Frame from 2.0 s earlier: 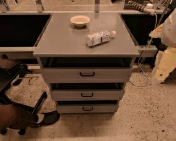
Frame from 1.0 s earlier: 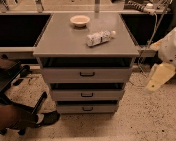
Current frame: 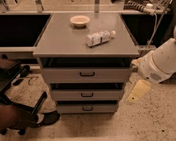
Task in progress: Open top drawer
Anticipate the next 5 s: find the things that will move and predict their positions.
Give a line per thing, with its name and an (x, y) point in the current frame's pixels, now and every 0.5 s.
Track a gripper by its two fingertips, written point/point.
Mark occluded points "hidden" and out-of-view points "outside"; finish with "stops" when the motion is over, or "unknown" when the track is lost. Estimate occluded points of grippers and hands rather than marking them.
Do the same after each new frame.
robot gripper: (132, 62)/(128, 104) (126, 67)/(122, 107) (115, 73)/(110, 108) (112, 71)/(106, 104) (108, 69)/(103, 101) (105, 67)/(100, 97) (104, 64)/(98, 93) (102, 62)/(97, 91) (101, 62)/(97, 92) (101, 64)/(98, 93) (102, 65)/(99, 95)

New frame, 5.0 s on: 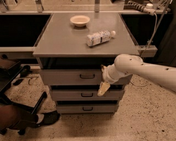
grey drawer with black handle: (87, 72) (87, 73) (87, 74) (87, 74) (86, 75) (87, 77) (87, 78) (87, 79) (87, 81) stops
robot gripper: (102, 65)/(99, 95) (102, 68)/(101, 99) (101, 70)/(101, 101) (101, 70)/(101, 102) (100, 72)/(101, 103) (99, 77)/(104, 109) (99, 78)/(105, 112) (99, 83)/(107, 119) (99, 88)/(109, 124) (99, 87)/(109, 123) (96, 84)/(105, 120)

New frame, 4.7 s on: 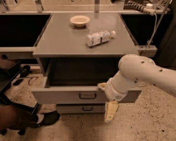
grey drawer with black handle: (87, 81) (87, 81) (87, 81) (87, 82) (87, 84) (87, 87) (87, 89) (87, 92) (87, 93) (87, 96) (87, 97)
dark soda bottle: hidden hidden hidden hidden hidden hidden (68, 60) (68, 63) (67, 64) (67, 66) (67, 67)
dark can: hidden hidden hidden hidden hidden hidden (87, 59) (87, 61) (87, 62) (87, 65) (87, 66)
clear plastic bottle: hidden hidden hidden hidden hidden hidden (106, 58) (106, 61) (106, 62) (106, 64) (106, 66)
robot gripper: (98, 85)/(107, 122) (95, 84)/(104, 119) (95, 85)/(103, 121) (95, 88)/(104, 123) (97, 92)/(107, 127) (99, 96)/(109, 133) (100, 101)/(112, 139) (105, 108)/(119, 140) (106, 110)/(120, 140) (107, 114)/(123, 140) (109, 116)/(125, 140)

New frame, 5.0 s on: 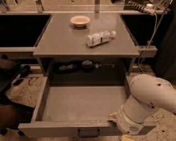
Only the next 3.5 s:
grey drawer with black handle: (87, 97) (87, 99) (87, 100) (87, 102) (87, 103) stops
dark soda bottle: (67, 67) (67, 68) (67, 69) (66, 71) (66, 72) stops
dark can: (87, 66) (87, 67) (87, 68) (87, 70) (87, 71) stops
clear plastic bottle: (106, 66) (106, 66) (107, 67) (107, 69) (107, 70) stops
robot gripper: (109, 116)/(125, 140) (108, 119)/(125, 140) (109, 122)/(128, 140) (112, 126)/(131, 140) (115, 130)/(135, 140) (114, 131)/(134, 140) (114, 132)/(132, 140) (113, 133)/(131, 140)

